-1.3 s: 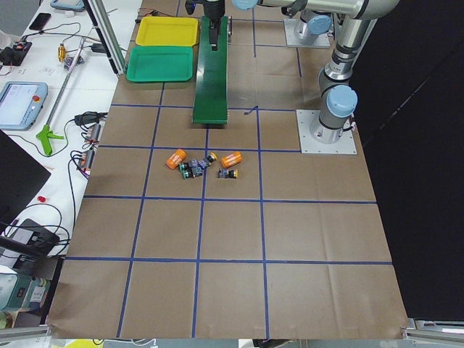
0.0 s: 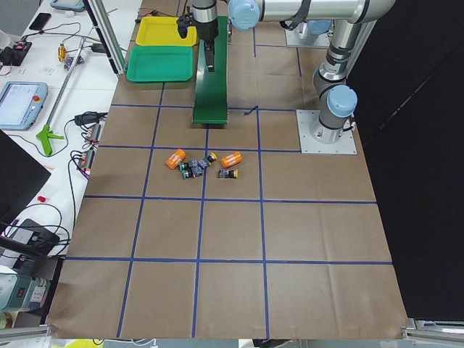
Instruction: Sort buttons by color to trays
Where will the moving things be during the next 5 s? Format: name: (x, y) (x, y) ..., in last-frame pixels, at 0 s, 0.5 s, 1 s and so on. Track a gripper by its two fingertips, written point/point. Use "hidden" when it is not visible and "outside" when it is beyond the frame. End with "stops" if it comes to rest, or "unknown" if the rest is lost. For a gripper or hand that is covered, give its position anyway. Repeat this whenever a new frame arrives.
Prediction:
orange cylinder: (231, 159) (231, 159) (231, 159) (231, 159) (231, 159) (231, 159) (224, 144) (214, 121) (213, 100) (213, 93) (214, 91)
robot's left gripper: (212, 71)/(212, 56) (220, 111)/(216, 94) (225, 139)/(221, 122) (230, 154)/(226, 138) (231, 167)/(227, 151) (231, 167)/(228, 156) (226, 160)/(224, 151) (209, 127)/(212, 119) (206, 102)/(214, 96) (206, 93)/(216, 91) (206, 92)/(216, 91)
robot's right gripper: outside outside outside outside outside outside outside outside (234, 5)/(217, 6) (233, 9)/(216, 11) (234, 9)/(217, 11)

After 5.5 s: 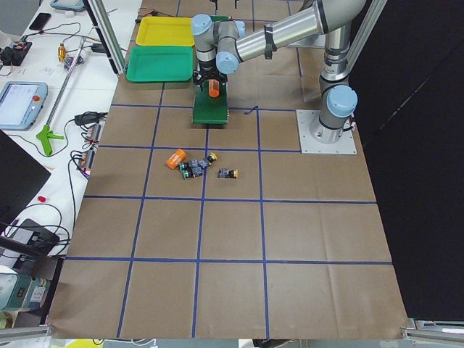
orange cylinder: (214, 88) (214, 79) (215, 71) (215, 65) (215, 58) (215, 52) (215, 46) (216, 40) (216, 34) (216, 29) (217, 23)
yellow push button: (228, 173) (228, 173) (228, 173) (228, 173) (228, 173) (228, 173) (226, 167) (219, 147) (213, 127) (211, 110) (212, 96)
robot's left gripper: (203, 91)/(221, 90) (199, 101)/(218, 97) (201, 130)/(219, 120) (211, 156)/(222, 140) (218, 182)/(223, 164) (226, 184)/(228, 167) (228, 178)/(229, 172) (219, 168)/(221, 162) (209, 134)/(214, 129) (207, 104)/(214, 102) (210, 96)/(217, 95)
robot's right gripper: (234, 9)/(217, 10) (234, 10)/(217, 11) (234, 12)/(216, 13) (231, 17)/(213, 17) stops

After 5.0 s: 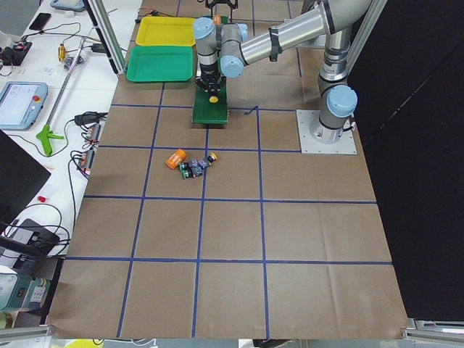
orange cylinder: (217, 22) (217, 17) (217, 12) (218, 11) (219, 9) hidden hidden hidden hidden hidden hidden
yellow push button: (212, 95) (211, 91) (210, 88) (211, 80) (212, 72) (212, 67) (212, 60) (212, 54) (210, 46) (201, 33) (193, 21)
yellow push button: (207, 160) (207, 160) (207, 160) (207, 160) (207, 160) (206, 160) (205, 158) (204, 155) (204, 148) (206, 130) (208, 113)
robot's left gripper: (210, 96)/(217, 95) (206, 96)/(214, 96) (196, 101)/(215, 98) (197, 126)/(217, 123) (194, 145)/(214, 148) (195, 155)/(212, 162) (200, 164)/(212, 169) (201, 165)/(209, 167) (200, 153)/(209, 153) (201, 125)/(210, 124) (206, 109)/(214, 107)
robot's right gripper: (230, 18)/(212, 18) (230, 18)/(212, 17) (230, 18)/(212, 17) (230, 17)/(212, 17) (228, 21)/(211, 20) (222, 42)/(205, 41) (220, 54)/(203, 52) (221, 52)/(205, 50) (219, 47)/(208, 46) (213, 38)/(207, 38) (201, 20)/(195, 19)

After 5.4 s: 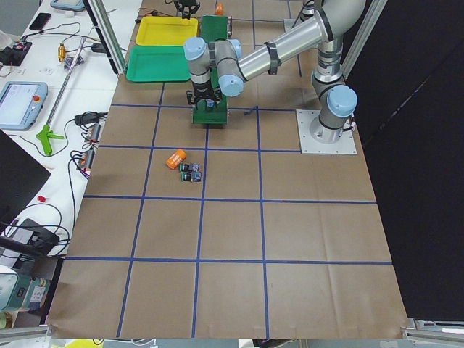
orange cylinder: (175, 159) (175, 159) (175, 159) (175, 159) (175, 159) (182, 148) (192, 132) (202, 115) (206, 107) (211, 99) (213, 92)
yellow push button: (186, 12) (184, 21) (181, 30) stops
yellow push button: (210, 100) (210, 91) (211, 83) (211, 76) (211, 70) hidden hidden hidden hidden (204, 15) (192, 17)
robot's left gripper: (199, 110)/(215, 108) (183, 125)/(203, 125) (174, 140)/(192, 144) (170, 152)/(187, 157) (170, 154)/(186, 159) (174, 153)/(183, 156) (183, 131)/(193, 132) (198, 113)/(209, 112) (207, 102)/(217, 101) (205, 101)/(218, 100) (195, 115)/(215, 110)
robot's right gripper: (188, 20)/(183, 19) (184, 29)/(175, 27) (193, 17)/(177, 14) (210, 15)/(193, 12) (216, 28)/(199, 25) (219, 51)/(202, 49) (222, 57)/(205, 58) (220, 51)/(204, 51) (214, 47)/(206, 47) (210, 37)/(203, 37) (194, 21)/(187, 20)

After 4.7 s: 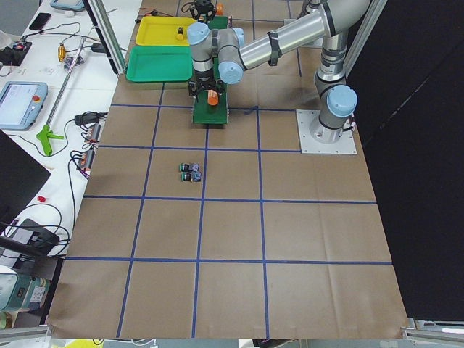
orange cylinder: (212, 96) (213, 89) (213, 81) (214, 73) (214, 67) (214, 60) (215, 54) (215, 48) (215, 42) (215, 36) (216, 30)
yellow push button: (204, 15) (183, 19) (173, 26) (168, 34) stops
green push button: (189, 167) (189, 167) (189, 167) (189, 167) (190, 167) (190, 166) (191, 165) (192, 147) (192, 127) (197, 114) (203, 105)
robot's left gripper: (200, 102)/(218, 100) (195, 128)/(213, 119) (195, 153)/(206, 139) (192, 165)/(199, 149) (188, 172)/(195, 156) (190, 172)/(196, 156) (192, 171)/(196, 162) (189, 167)/(193, 160) (190, 141)/(196, 135) (193, 112)/(201, 109) (205, 103)/(213, 103)
robot's right gripper: (206, 28)/(199, 28) (185, 21)/(179, 20) (172, 27)/(165, 25) (173, 23)/(159, 19) (195, 13)/(179, 13) (218, 15)/(201, 16) (229, 22)/(212, 22) stops

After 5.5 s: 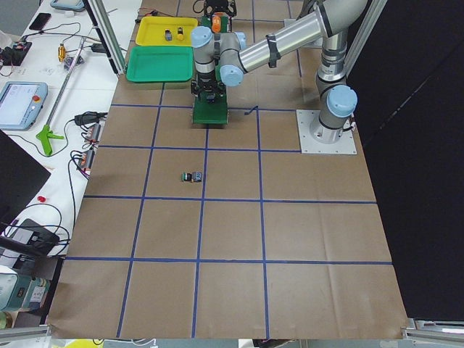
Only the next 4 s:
orange cylinder: (216, 24) (216, 20) hidden hidden hidden hidden (197, 14) hidden hidden
green push button: (210, 95) (211, 87) (211, 79) (211, 73) (212, 68) (211, 60) (209, 51) (205, 36) (202, 21)
green push button: (191, 176) (191, 176) (191, 176) (191, 176) (191, 176) (192, 168) (194, 154) (200, 129) (206, 103)
robot's left gripper: (202, 102)/(218, 101) (193, 122)/(213, 117) (191, 157)/(206, 144) (192, 178)/(200, 161) (193, 182)/(199, 167) (192, 178)/(196, 170) (191, 157)/(197, 150) (192, 112)/(201, 109) (203, 98)/(212, 97)
robot's right gripper: (230, 26)/(212, 26) (227, 29)/(210, 29) (221, 37)/(204, 35) (218, 48)/(201, 45) (217, 60)/(200, 57) (217, 61)/(201, 59) (214, 56)/(204, 55) (211, 47)/(205, 47) (208, 30)/(202, 29)

